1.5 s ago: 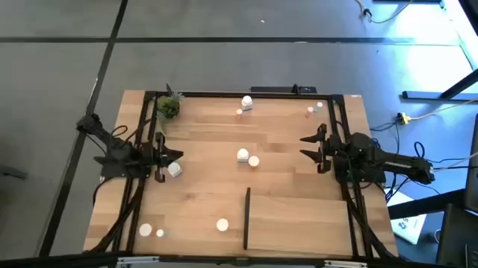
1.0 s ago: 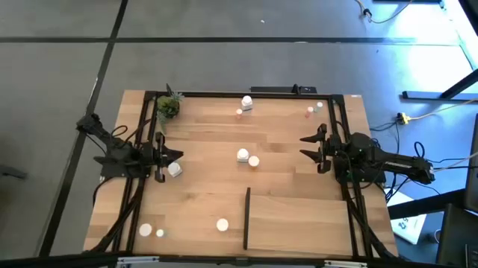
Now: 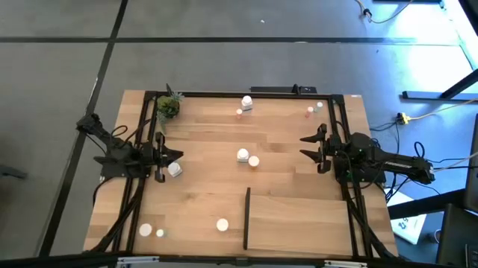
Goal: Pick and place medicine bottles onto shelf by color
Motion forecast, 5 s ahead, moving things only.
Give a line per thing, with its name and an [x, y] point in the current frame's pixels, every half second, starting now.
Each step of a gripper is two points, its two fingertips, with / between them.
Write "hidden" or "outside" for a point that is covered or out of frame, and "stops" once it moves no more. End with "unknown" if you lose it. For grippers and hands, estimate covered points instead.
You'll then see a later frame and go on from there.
robot's left gripper: [184, 154]/[184, 155] [184, 154]/[184, 155] [184, 154]/[184, 155] [167, 128]/[167, 130] [171, 117]/[172, 118] [178, 137]/[178, 138] [179, 145]/[180, 146] [180, 146]/[180, 146] [176, 147]/[177, 148] [177, 150]/[177, 151] [176, 152]/[177, 153]
robot's right gripper: [300, 150]/[300, 140] [300, 150]/[300, 140] [300, 150]/[300, 140] [300, 150]/[300, 140] [300, 150]/[300, 139] [300, 151]/[301, 140] [304, 156]/[303, 144] [306, 155]/[304, 144] [297, 156]/[295, 145] stops

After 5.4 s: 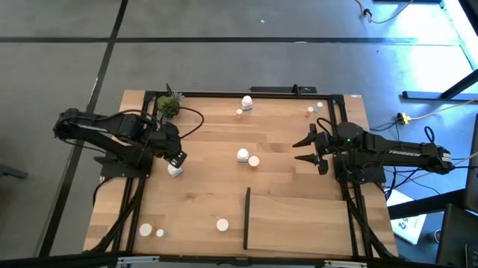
robot's left gripper: [176, 154]/[177, 155] [174, 157]/[179, 160] [170, 157]/[180, 164] [168, 163]/[178, 170] [168, 165]/[177, 172] [168, 166]/[177, 173] [169, 164]/[178, 171] [172, 165]/[181, 172] [175, 166]/[182, 172] [180, 166]/[186, 172] [196, 152]/[201, 158]

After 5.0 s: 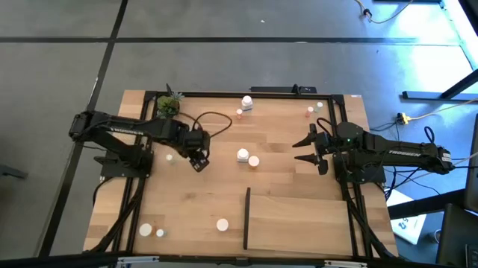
robot's left gripper: [196, 152]/[201, 158] [207, 147]/[210, 154] [212, 149]/[214, 156] stops
robot's right gripper: [294, 157]/[292, 147] [294, 157]/[292, 147] [294, 157]/[292, 147] [294, 155]/[292, 145] [292, 145]/[293, 135] stops

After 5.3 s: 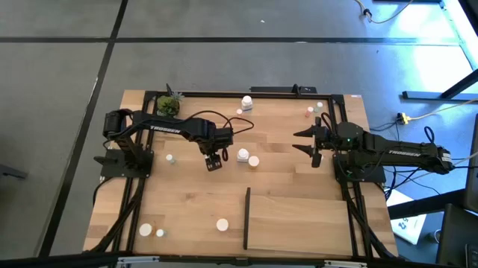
robot's left gripper: [212, 150]/[215, 161] [214, 144]/[217, 156] [202, 138]/[207, 151] [195, 151]/[199, 164] [198, 162]/[202, 175] [198, 159]/[204, 171] [201, 154]/[209, 164] [201, 146]/[210, 154] stops
robot's right gripper: [292, 145]/[293, 135] [292, 145]/[293, 135] [292, 145]/[293, 135] [292, 145]/[293, 135] [292, 144]/[293, 135] [292, 141]/[293, 134] [293, 132]/[294, 125] [287, 126]/[290, 115] [262, 137]/[261, 126] [255, 143]/[254, 134] [254, 143]/[253, 134]

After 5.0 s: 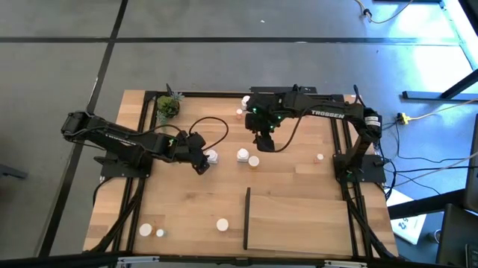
white square medicine bottle: [243, 156] [243, 156] [243, 156] [243, 156] [243, 156] [243, 156] [243, 156] [243, 156] [244, 155] [248, 152] [257, 152]
robot's right gripper: [254, 143]/[253, 134] [253, 144]/[252, 134] [249, 147]/[248, 135] [246, 155]/[243, 143] [243, 157]/[240, 146] [244, 158]/[241, 147] [244, 158]/[241, 147] [244, 161]/[241, 150] [243, 158]/[241, 150] [243, 156]/[242, 149] [258, 152]/[257, 143]

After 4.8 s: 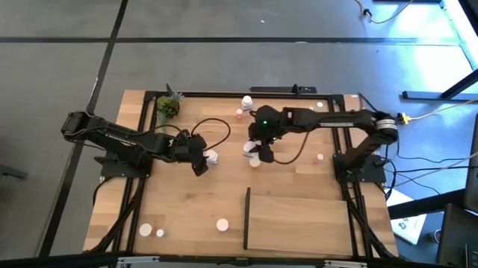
white square medicine bottle: [250, 150] [266, 159] [282, 181] [284, 197] [283, 205] [296, 216] [311, 223] [312, 221] [293, 212] [272, 209] [263, 217]
robot's left gripper: [202, 145]/[209, 157] [207, 147]/[212, 160] [215, 153]/[219, 166] [222, 151]/[225, 166] [221, 152]/[225, 166] stops
robot's right gripper: [250, 152]/[249, 144] [267, 164]/[266, 155] [283, 185]/[282, 175] [281, 203]/[278, 193] [280, 209]/[277, 199] [295, 221]/[293, 210] [315, 231]/[313, 220] [313, 225]/[312, 214] [290, 212]/[288, 201] [267, 211]/[265, 200] [262, 223]/[260, 212]

